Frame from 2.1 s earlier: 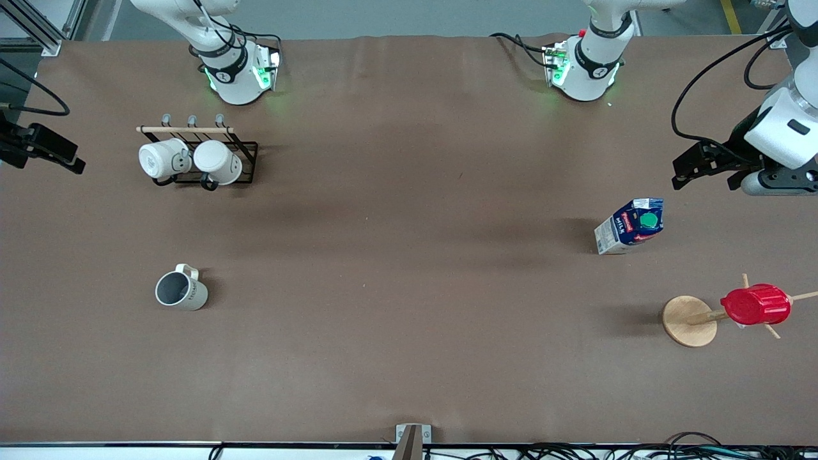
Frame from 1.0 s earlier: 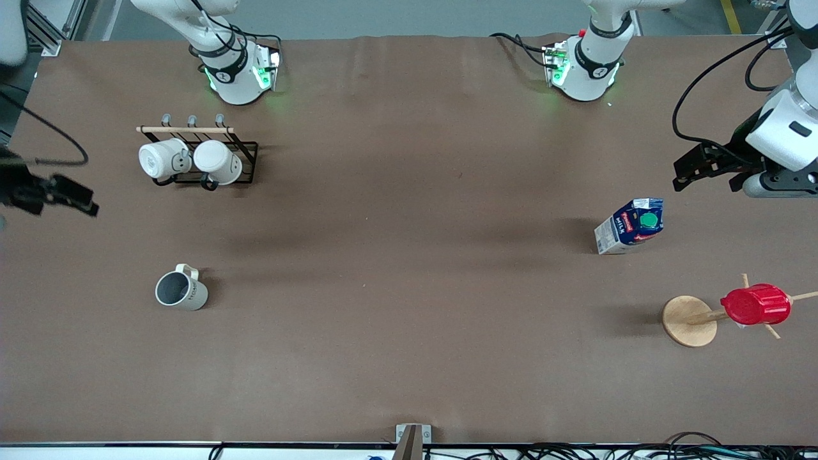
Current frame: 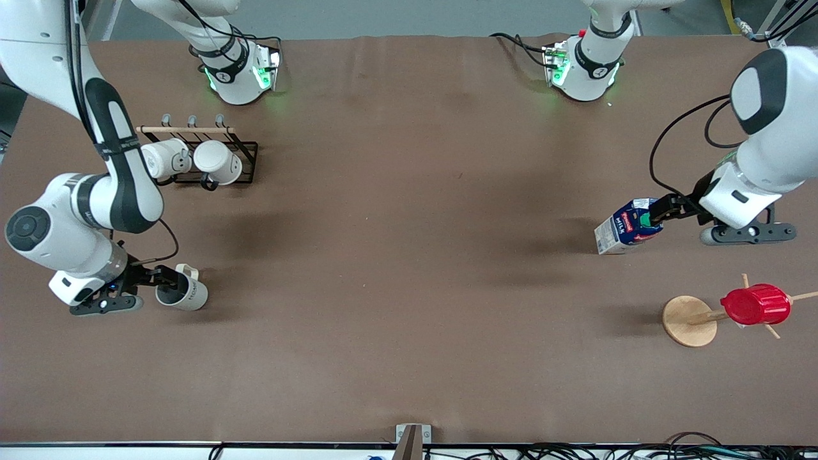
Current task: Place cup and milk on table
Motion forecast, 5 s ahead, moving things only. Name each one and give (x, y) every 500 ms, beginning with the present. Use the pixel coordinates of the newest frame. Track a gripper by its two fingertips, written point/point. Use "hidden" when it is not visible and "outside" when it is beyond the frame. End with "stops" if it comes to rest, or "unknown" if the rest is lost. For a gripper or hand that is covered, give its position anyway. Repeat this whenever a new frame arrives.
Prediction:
grey mug: (182, 287) (182, 287) (182, 287) (183, 287) (223, 282) (262, 277) (319, 264) (376, 246) (398, 242) stops
blue and white milk carton: (629, 226) (629, 226) (629, 226) (629, 226) (628, 227) (628, 228) (632, 232) (619, 238) (564, 243) (497, 240) (451, 237)
robot's left gripper: (653, 222)/(698, 221) (643, 229)/(683, 226) (636, 227)/(674, 225) (630, 224)/(667, 222) (626, 228)/(663, 225) (626, 229)/(659, 227) (637, 233)/(655, 232) (634, 236)/(652, 237) (559, 244)/(576, 246) (471, 234)/(488, 236) (448, 232)/(464, 233)
robot's right gripper: (136, 291)/(173, 286) (148, 292)/(179, 288) (150, 297)/(176, 293) (157, 299)/(174, 296) (165, 299)/(167, 299) (210, 296)/(212, 296) (305, 272)/(307, 272) (365, 254)/(367, 253) (387, 248)/(388, 247) (382, 253)/(398, 248) (324, 262)/(365, 257)

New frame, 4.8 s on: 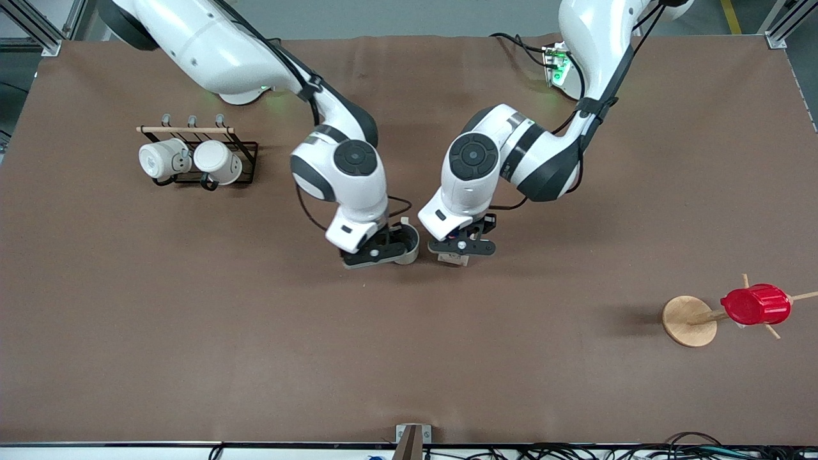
robot's left gripper: (450, 230)/(466, 231) (443, 233)/(459, 233) (438, 230)/(454, 230) (434, 235)/(469, 234) (468, 236)/(512, 232) (550, 227)/(597, 225) (604, 207)/(652, 207) (636, 179)/(688, 179) (639, 170)/(692, 169) (642, 171)/(693, 170) (647, 171)/(699, 174)
robot's right gripper: (355, 259)/(390, 252) (256, 254)/(301, 258) (107, 219)/(157, 229) (15, 158)/(67, 169) (20, 158)/(76, 162) (20, 158)/(76, 162) (19, 158)/(75, 163) (19, 157)/(75, 163) (19, 157)/(75, 163) (24, 156)/(79, 161) (32, 155)/(88, 159)

